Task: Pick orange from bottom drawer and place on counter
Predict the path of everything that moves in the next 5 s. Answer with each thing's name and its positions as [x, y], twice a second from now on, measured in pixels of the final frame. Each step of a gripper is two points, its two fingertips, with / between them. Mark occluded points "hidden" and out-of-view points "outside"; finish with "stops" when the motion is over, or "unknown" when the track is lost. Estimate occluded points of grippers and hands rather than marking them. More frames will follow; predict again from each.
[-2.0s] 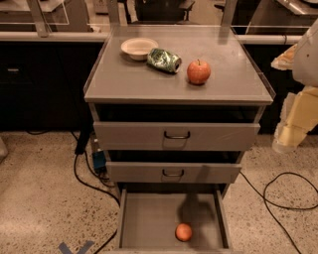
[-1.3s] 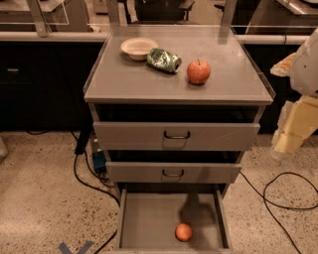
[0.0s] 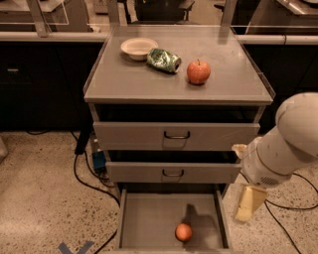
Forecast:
robot gripper with yellow fingers: [232, 148]/[239, 221] [229, 158]/[236, 230] [221, 168]/[227, 236] [212, 176]/[217, 240] [208, 184]/[213, 244] [207, 189]/[211, 246] [208, 189]/[212, 245] [210, 188]/[216, 241] [208, 190]/[216, 240] [198, 197]/[203, 245] [193, 198]/[200, 245]

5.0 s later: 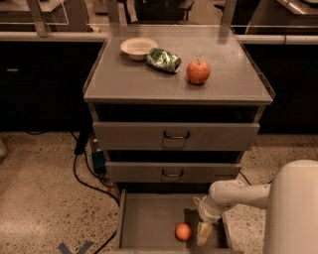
robot gripper with yellow fingers: [193, 198]/[200, 245] [188, 203]/[195, 247] [182, 209]/[188, 252] [181, 208]/[187, 251] [178, 205]/[185, 247] [173, 209]/[183, 248] [172, 210]/[182, 249] [176, 209]/[184, 249] stops

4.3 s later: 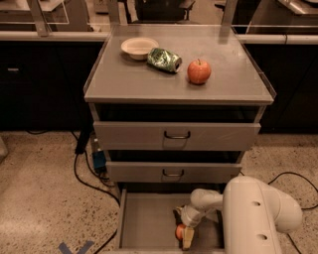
orange: [184, 232] [184, 232] [184, 232] [184, 232] [184, 232] [184, 231] [184, 231] [184, 231] [186, 229] [188, 224] [188, 222]
robot gripper with yellow fingers: [175, 208]/[185, 249] [175, 208]/[184, 248] [174, 208]/[183, 247] [174, 209]/[183, 247] [176, 213]/[184, 249] [175, 220]/[180, 245] [175, 224]/[179, 244] [175, 226]/[179, 244] [177, 223]/[181, 242] [179, 217]/[183, 238] [178, 213]/[183, 235]

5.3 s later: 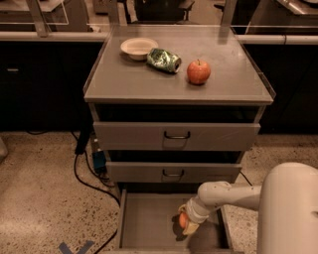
orange: [188, 220] [184, 206] [181, 192] [179, 179] [179, 175] [182, 161] [186, 141] [188, 126] [191, 111] [197, 90] [205, 67]
robot gripper with yellow fingers: [178, 211]/[183, 234] [174, 197]/[181, 221] [169, 183]/[178, 208] [166, 170]/[177, 195] [165, 166]/[176, 191] [168, 151]/[179, 178] [170, 131]/[183, 158] [172, 117]/[185, 143] [175, 102]/[188, 130] [179, 80]/[194, 109] [187, 59]/[202, 87]

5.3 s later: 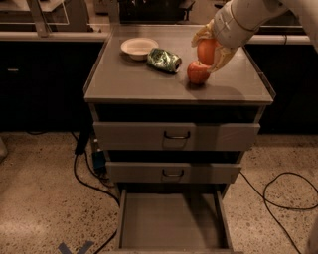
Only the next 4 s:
orange: [210, 52] [226, 53] [232, 64] [231, 78] [229, 82] [229, 82] [229, 82] [228, 79] [226, 75]
robot gripper with yellow fingers: [192, 45]/[208, 72] [208, 46]/[222, 72] [215, 57]/[227, 82] [216, 71]/[226, 94] [214, 75]/[223, 97] [214, 75]/[224, 97] [214, 74]/[224, 97] [214, 66]/[227, 101] [213, 56]/[237, 111]

